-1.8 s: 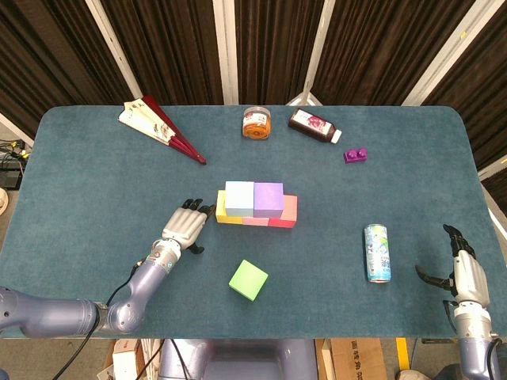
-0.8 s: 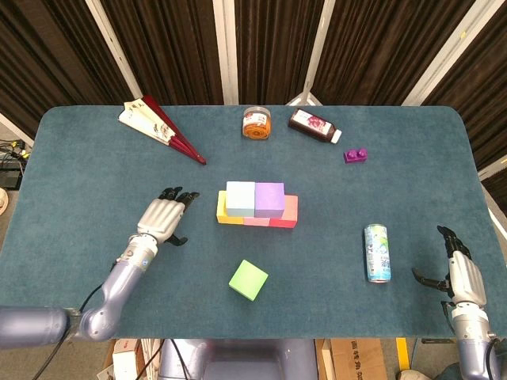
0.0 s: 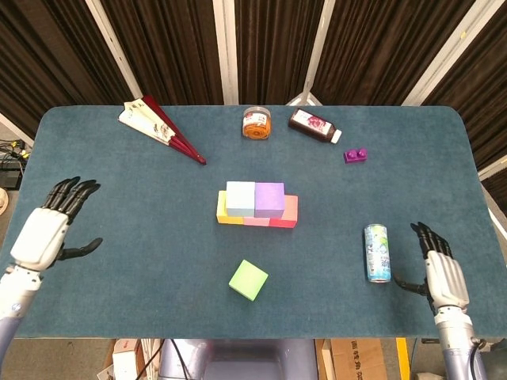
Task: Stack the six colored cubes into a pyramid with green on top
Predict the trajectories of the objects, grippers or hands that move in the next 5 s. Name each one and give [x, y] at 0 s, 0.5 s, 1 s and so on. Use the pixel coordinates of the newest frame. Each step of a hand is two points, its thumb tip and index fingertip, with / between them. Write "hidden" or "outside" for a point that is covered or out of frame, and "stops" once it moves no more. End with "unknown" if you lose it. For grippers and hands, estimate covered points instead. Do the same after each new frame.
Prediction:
left robot hand: [101, 240]/[100, 185] [96, 254]/[91, 202] [88, 252]/[77, 200] [87, 250]/[74, 199] [85, 247]/[70, 197] [82, 243]/[62, 194] [82, 243]/[62, 194] [81, 243]/[59, 195] [79, 242]/[56, 194] stops
right robot hand: [394, 275]/[411, 225] [346, 293]/[351, 238] [291, 306]/[288, 252] [278, 302]/[273, 248] [263, 300]/[255, 248] [257, 309]/[235, 260] [270, 301]/[240, 258] [277, 296]/[242, 259] [273, 296]/[236, 263] [264, 296]/[229, 267] [259, 294]/[227, 268]

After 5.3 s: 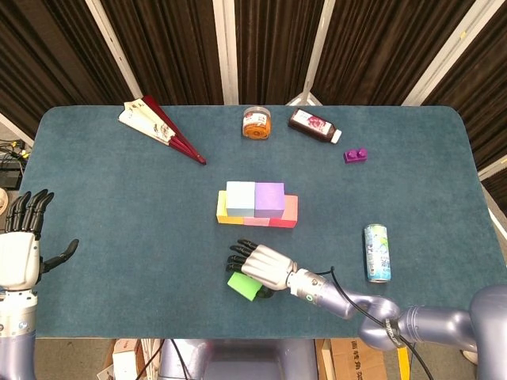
green cube: [247, 279] [247, 278] [253, 275] [305, 257] [343, 228] [328, 202] [295, 184] [267, 169] [258, 177] [255, 179] [253, 181]
left robot hand: [77, 240]/[53, 193] [78, 240]/[56, 194] [75, 241]/[57, 196] [59, 241]/[48, 198] [53, 247]/[42, 203] [45, 250]/[34, 206] [41, 251]/[29, 207] [39, 250]/[26, 206] [37, 248]/[24, 204] [41, 247]/[28, 202] [44, 243]/[31, 197]
right robot hand: [257, 294]/[227, 269] [258, 292]/[231, 267] [264, 290]/[238, 263] [312, 272]/[292, 240] [346, 242]/[335, 207] [328, 216]/[322, 178] [292, 199]/[292, 160] [261, 185]/[265, 146] [253, 192]/[257, 154] [249, 193]/[253, 156] [247, 195]/[250, 158]

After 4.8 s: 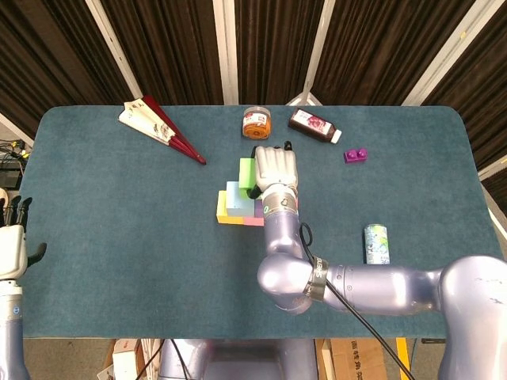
green cube: [255, 178] [251, 185] [248, 187] [248, 187] [250, 188] [251, 188] [252, 188] [253, 188] [251, 188] stops
left robot hand: [44, 244]/[31, 198] [44, 241]/[30, 196] [44, 241]/[29, 195] [42, 241]/[27, 195] [40, 240]/[24, 194] [40, 240]/[24, 194] [40, 240]/[23, 194] stops
right robot hand: [249, 192]/[253, 156] [245, 199]/[247, 162] [242, 200]/[245, 164] [242, 200]/[245, 164] [244, 200]/[246, 165] [245, 201]/[247, 165] [247, 201]/[248, 166] [248, 202]/[249, 166] [247, 202]/[248, 166] stops

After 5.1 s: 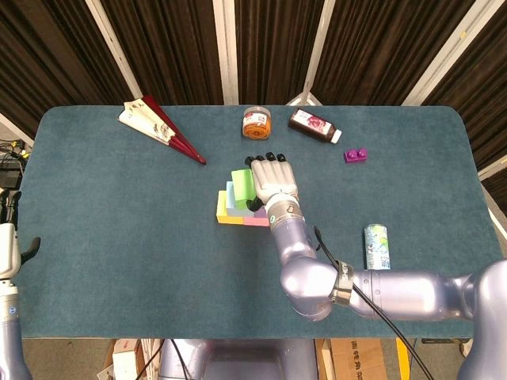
left robot hand: [38, 237]/[20, 192] [37, 235]/[17, 188] [36, 234]/[15, 188] [38, 229]/[12, 185] [38, 225]/[7, 180] stops

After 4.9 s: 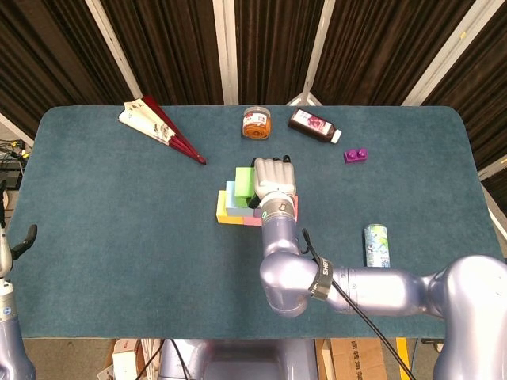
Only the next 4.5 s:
right robot hand: [250, 203]/[253, 165] [250, 203]/[254, 165] [252, 203]/[255, 165] [253, 202]/[257, 165] [253, 203]/[256, 165] [252, 203]/[256, 163] [251, 203]/[257, 158] [250, 203]/[255, 156] [257, 197]/[262, 147] [319, 180]/[331, 123]

